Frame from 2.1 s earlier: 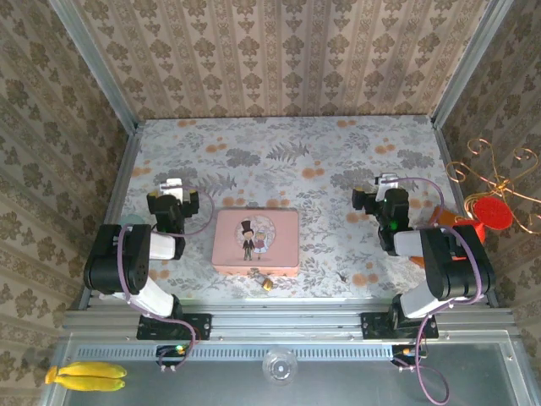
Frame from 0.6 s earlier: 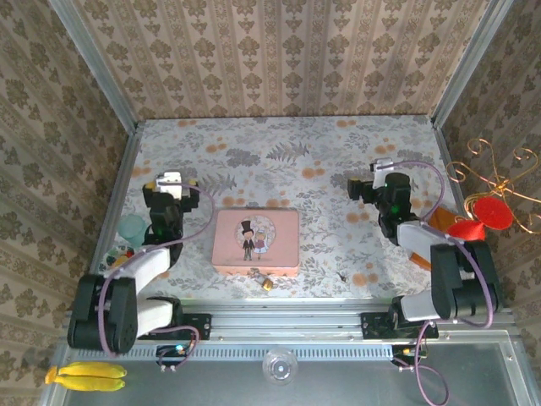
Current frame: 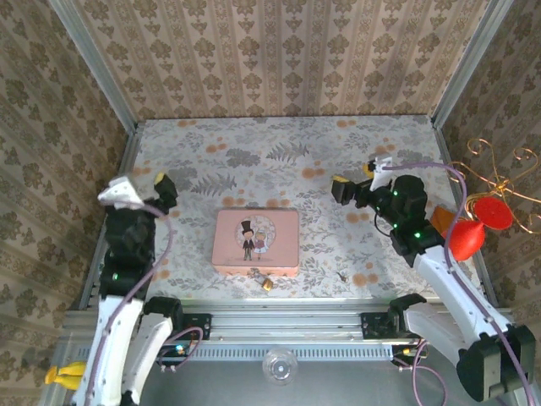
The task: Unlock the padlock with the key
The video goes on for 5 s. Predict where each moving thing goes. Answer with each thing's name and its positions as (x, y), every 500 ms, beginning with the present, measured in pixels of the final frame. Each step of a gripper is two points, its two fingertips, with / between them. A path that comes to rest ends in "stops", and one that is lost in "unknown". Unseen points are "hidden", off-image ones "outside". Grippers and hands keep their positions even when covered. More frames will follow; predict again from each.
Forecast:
robot's left gripper: (126, 187)/(160, 175) (161, 199)/(191, 192) (202, 218)/(231, 218) (212, 213)/(240, 215) (213, 213)/(241, 215) (213, 214)/(241, 216) (213, 214)/(241, 216) (213, 214)/(241, 216) (214, 215)/(242, 217) (216, 212)/(244, 214) (228, 202)/(255, 203)
robot's right gripper: (335, 177)/(363, 167) (315, 191)/(344, 183) (309, 237)/(341, 236) (338, 267)/(361, 270) (346, 274)/(358, 278) (344, 276)/(351, 278) (338, 276)/(344, 278) (337, 278)/(344, 280) (340, 279)/(343, 280) (336, 268)/(337, 268) (325, 238)/(326, 238)

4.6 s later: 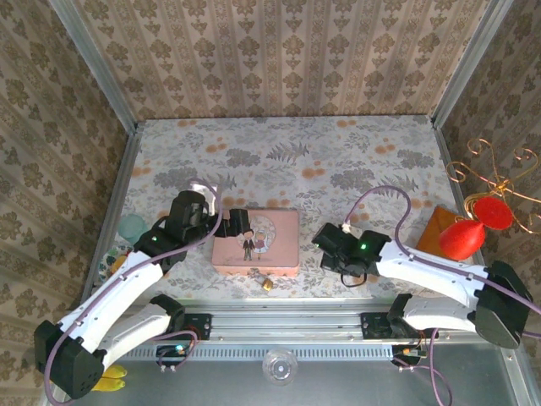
small metal key: hidden hidden (293, 217) (286, 213) (277, 208) (273, 204) (271, 198) (269, 196) (267, 195) (262, 184) (258, 194)
robot's left gripper: (217, 211)/(245, 213) (232, 200)/(257, 200) (250, 196)/(268, 195) (264, 202)/(276, 202) (268, 203)/(275, 202) (266, 202)/(274, 201) (259, 202)/(267, 196) (263, 197)/(267, 194) (261, 190)/(262, 190) (256, 181)/(257, 180) (251, 186)/(252, 186)
robot's right gripper: (334, 261)/(335, 261) (321, 231)/(322, 231) (302, 219)/(303, 219) (287, 214)/(288, 214) (279, 204)/(280, 204) (278, 204)/(279, 204) (279, 195)/(279, 195) (276, 193)/(276, 193) (276, 195)/(277, 195) (276, 186)/(294, 192) (290, 195)/(311, 200)

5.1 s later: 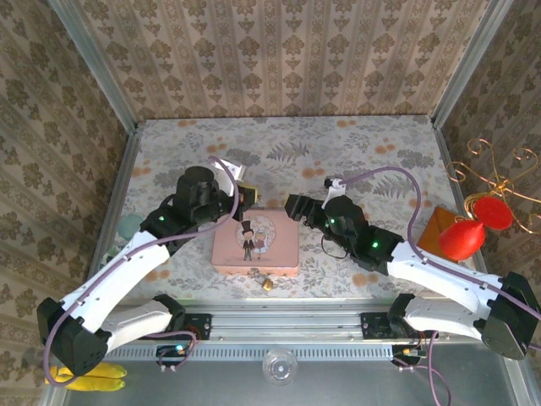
pink tin box: (256, 241) (256, 241) (256, 241) (256, 241) (256, 241) (256, 241) (256, 241) (256, 241) (256, 241) (257, 237) (262, 217)
small brass padlock: (266, 283) (266, 283) (266, 283) (266, 283) (266, 283) (266, 283) (266, 283) (266, 283) (266, 283) (265, 280) (263, 262)
small metal key: (258, 197) (262, 200) (265, 202) (265, 200) (265, 200) (267, 199) (282, 200) (304, 202) (311, 204) (314, 207) (317, 206)
robot's left gripper: (255, 190)/(256, 190) (255, 191)/(256, 192) (262, 194)/(262, 194) (262, 193)/(262, 193) (263, 194)/(263, 194) (263, 192)/(263, 193) (244, 187)/(258, 194) (227, 231)/(254, 248) (232, 270)/(257, 280) (240, 271)/(264, 273) (251, 249)/(271, 249)
robot's right gripper: (290, 197)/(310, 201) (277, 203)/(293, 204) (270, 202)/(277, 201) (269, 200)/(273, 198) (268, 201)/(270, 199) (269, 201)/(269, 201) (288, 199)/(288, 199) (311, 204)/(312, 204) (315, 203)/(316, 203) (317, 210)/(317, 210) (321, 207)/(322, 207)

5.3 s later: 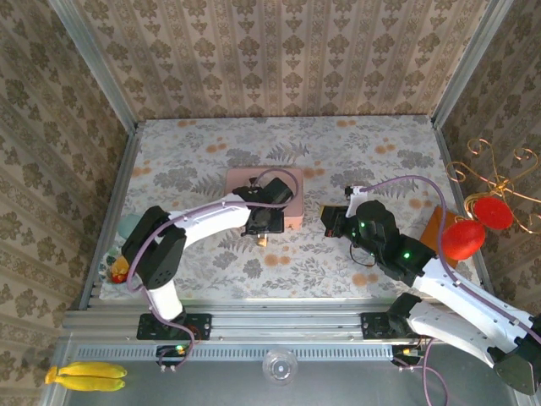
pink tin box: (265, 197) (264, 194) (264, 191) (264, 190) (264, 190) (264, 190) (265, 189) (265, 188) (262, 186) stops
small brass padlock: (262, 240) (262, 236) (263, 232) (264, 231) (265, 230) (266, 230) (268, 229) (268, 227) (265, 223) (262, 219) (260, 216)
small metal key: (320, 206) (315, 209) (310, 212) (308, 213) (306, 215) (304, 215) (302, 216) (299, 218) (293, 224) (285, 234) (280, 235)
robot's left gripper: (257, 226)/(276, 225) (250, 222)/(269, 222) (243, 234)/(261, 237) (252, 230)/(266, 234) (258, 231)/(268, 233) (262, 230)/(267, 231) (264, 231)/(267, 231) (266, 230)/(268, 230) (264, 224)/(264, 224) (262, 221)/(262, 221) (261, 216)/(261, 216)
robot's right gripper: (323, 207)/(324, 207) (321, 209)/(322, 209) (317, 212)/(317, 212) (311, 217)/(312, 217) (311, 218)/(311, 218) (311, 218)/(312, 218) (312, 217)/(313, 217) (304, 219)/(304, 219) (297, 229)/(297, 229) (289, 238)/(290, 238) (284, 237)/(284, 238)

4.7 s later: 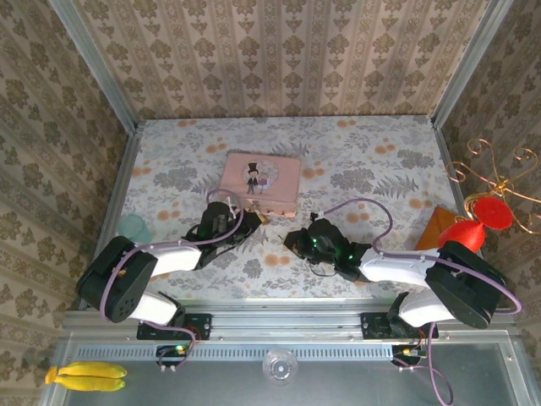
small metal key: (281, 238) (279, 233) (277, 229) (275, 226) (273, 224) (272, 223) (271, 221) (272, 220) stops
robot's right gripper: (285, 239)/(286, 240) (283, 233)/(283, 234) (279, 229)/(280, 229) (279, 227)/(279, 228) (278, 226)/(279, 226) (278, 225)/(278, 225) (278, 223)/(278, 223) stops

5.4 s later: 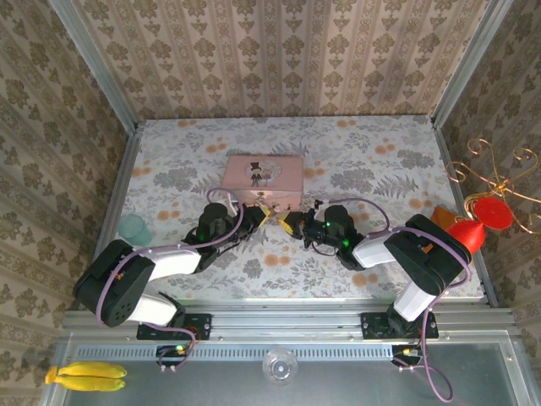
robot's left gripper: (268, 212)/(268, 212) (270, 212)/(270, 212) (271, 211)/(271, 211) (271, 211)/(271, 211) (274, 211)/(275, 211) (276, 210)/(277, 210) (279, 211)/(279, 211) (278, 214)/(279, 214) (272, 215)/(272, 215) (267, 221)/(267, 221) (267, 224)/(268, 224)
robot's right gripper: (281, 219)/(282, 219) (283, 217)/(283, 218) (283, 216)/(283, 217) (283, 216)/(283, 216) (284, 215)/(284, 216) (285, 213)/(285, 214) (287, 214)/(287, 215) (288, 211)/(292, 219) (298, 216)/(305, 221) (290, 228)/(300, 223) (280, 236)/(287, 229)

